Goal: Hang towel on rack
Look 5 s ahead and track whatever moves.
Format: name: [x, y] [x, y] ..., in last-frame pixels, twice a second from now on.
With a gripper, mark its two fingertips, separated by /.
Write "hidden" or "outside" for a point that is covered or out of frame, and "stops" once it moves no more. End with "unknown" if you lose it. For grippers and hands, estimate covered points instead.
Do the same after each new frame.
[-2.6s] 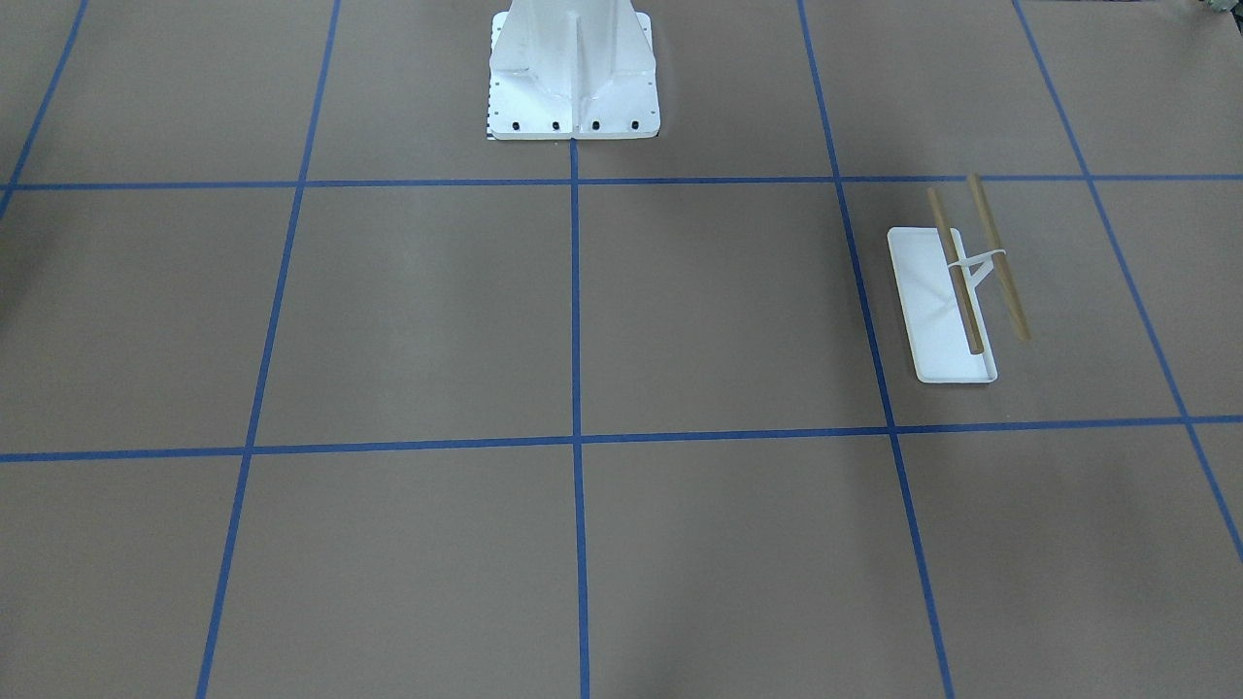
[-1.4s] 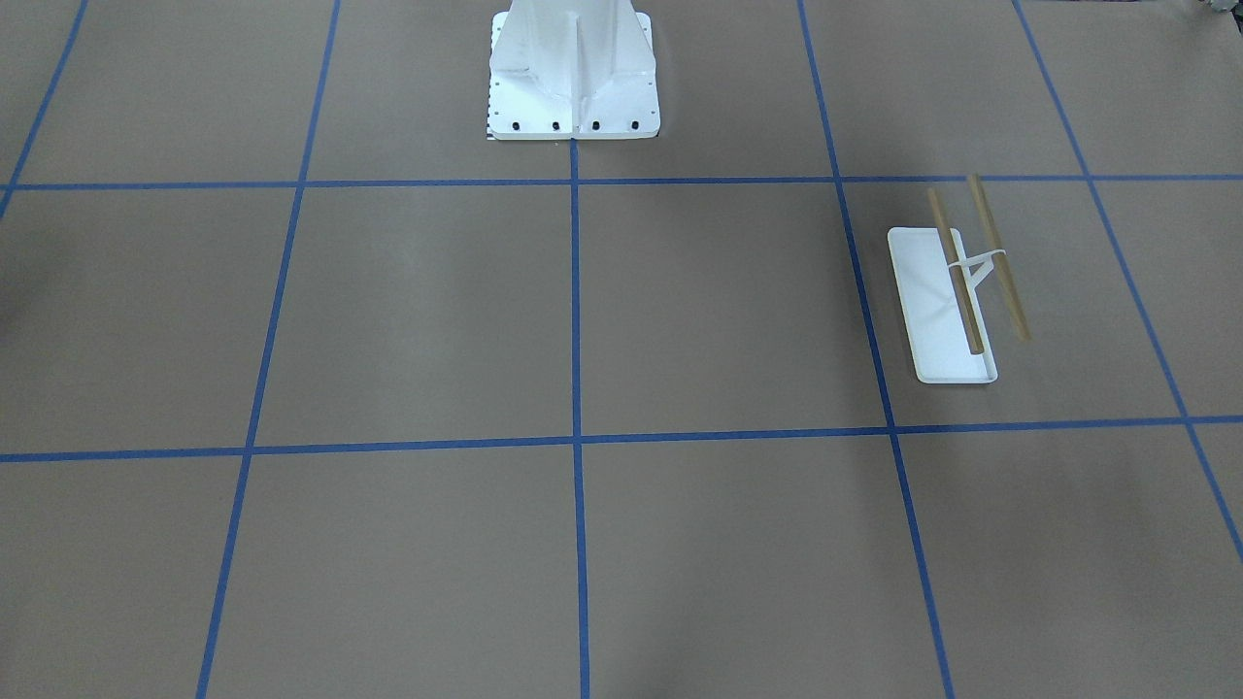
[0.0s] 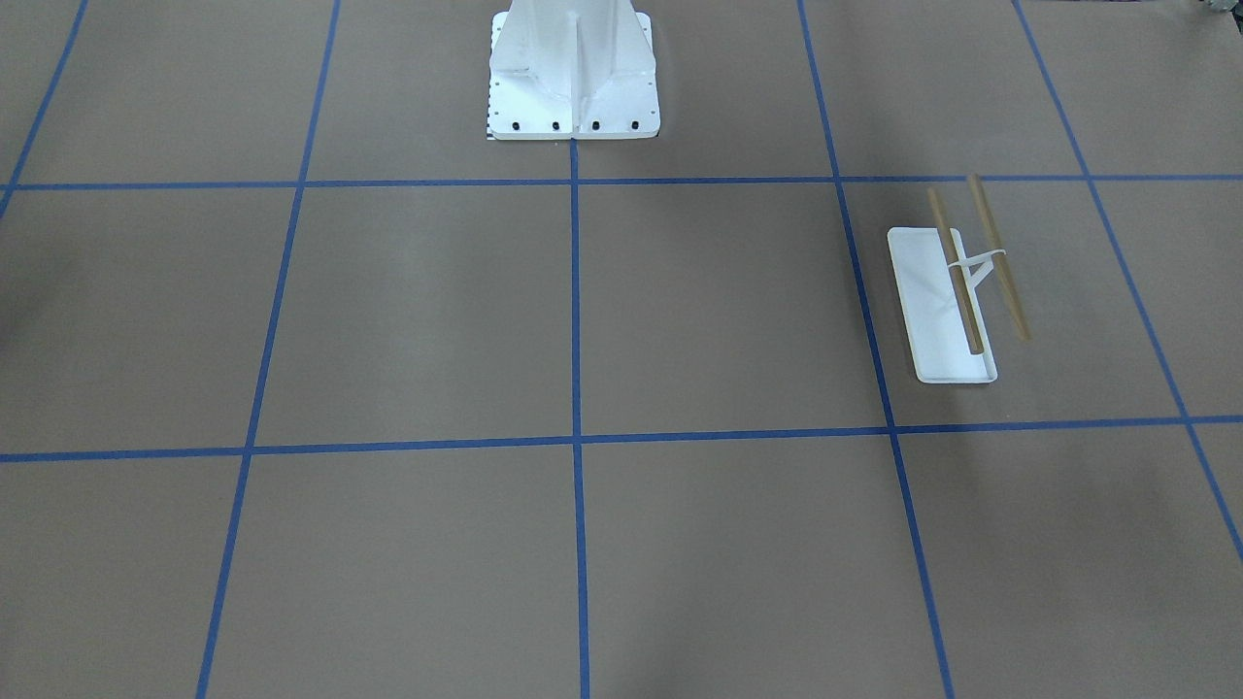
blue and grey towel: hidden hidden hidden hidden hidden hidden hidden [350, 305] [385, 288] [440, 262] [496, 235]
robot's left gripper: outside outside outside outside outside outside/[1215, 385] [1102, 405]/[1031, 405] [908, 378]/[836, 380] [738, 320]/[667, 320] [633, 275]/[558, 274] [564, 251]/[483, 247]
robot's right gripper: outside outside outside outside outside outside [193, 337]/[191, 339] [348, 266]/[346, 267] [442, 223]/[441, 224] [499, 201]/[497, 202] [512, 194]/[510, 195]

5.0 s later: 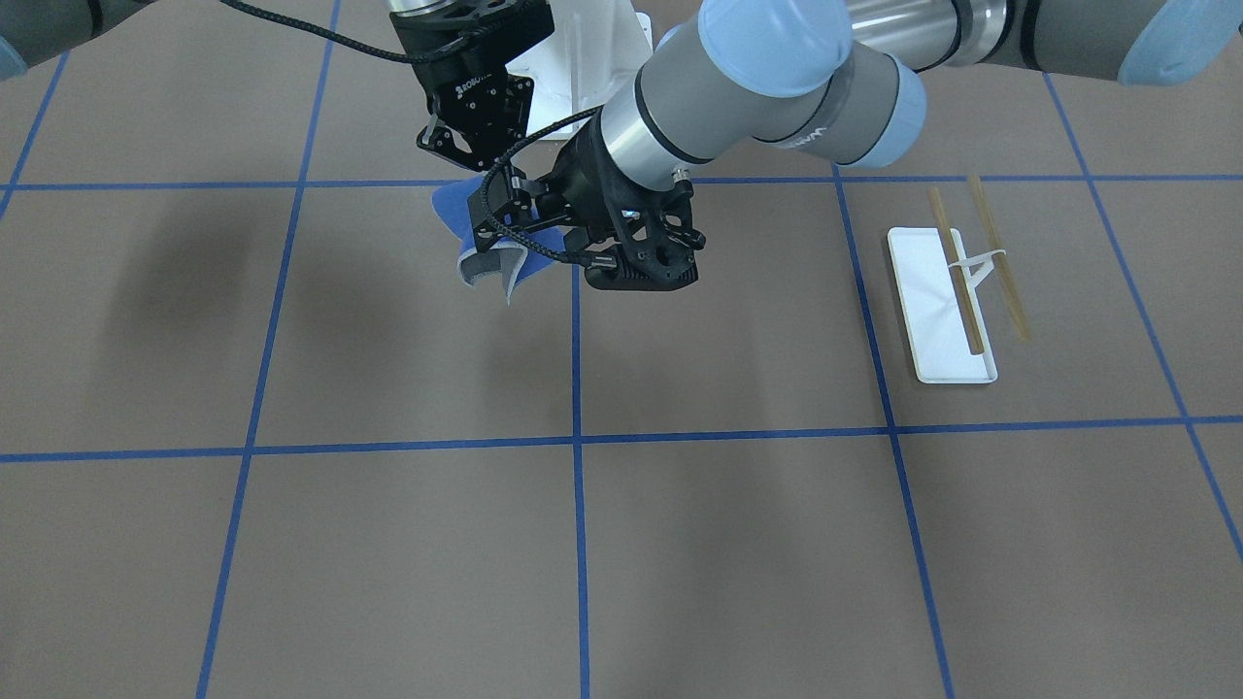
blue and grey towel: [501, 233] [501, 227] [501, 220] [501, 216] [500, 214] [499, 213] [500, 212] [503, 214] [494, 227] [484, 241] [475, 255]
robot's left gripper: [561, 251]/[479, 246] [537, 250]/[456, 244] [520, 247]/[457, 241] [487, 246]/[486, 246] [488, 248]/[485, 248] [519, 252]/[454, 249] [521, 239]/[439, 235] [513, 232]/[434, 228] [485, 233]/[454, 231] [470, 238]/[468, 238] [475, 247]/[473, 247]
robot's right gripper: [512, 193]/[511, 194] [515, 184]/[514, 185] [515, 181]/[514, 182] [514, 178]/[513, 179] [512, 178]/[511, 179] [512, 176]/[511, 177] [515, 174]/[513, 176] [516, 174]/[514, 175] [513, 173]/[512, 174] [491, 156]/[489, 158] [491, 134]/[461, 153]

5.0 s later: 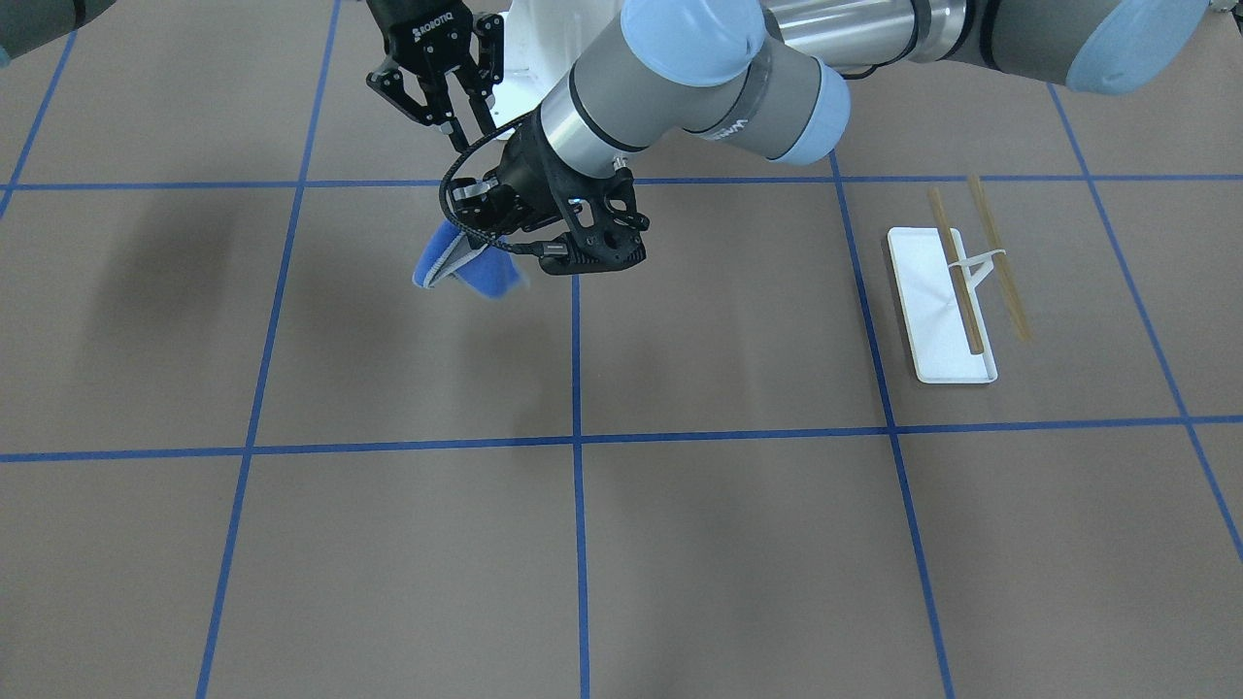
blue and grey towel: [474, 256] [543, 283] [671, 285] [805, 285] [897, 281] [933, 271] [956, 264] stops
robot's left gripper: [477, 249]/[475, 249] [555, 264]/[553, 264] [728, 241]/[726, 241] [840, 242]/[839, 243] [928, 250]/[927, 251] [984, 241]/[984, 242] [1033, 238]/[1032, 239] [1062, 248]/[1062, 249] [1077, 255]/[1066, 266] [1139, 267]/[1105, 283] outside/[1201, 298]
robot's right gripper: [491, 132]/[457, 153] [419, 127]/[342, 161] [283, 167]/[189, 196] [138, 215]/[42, 237] [56, 239]/outside [26, 242]/outside [15, 241]/outside [7, 242]/outside outside outside outside

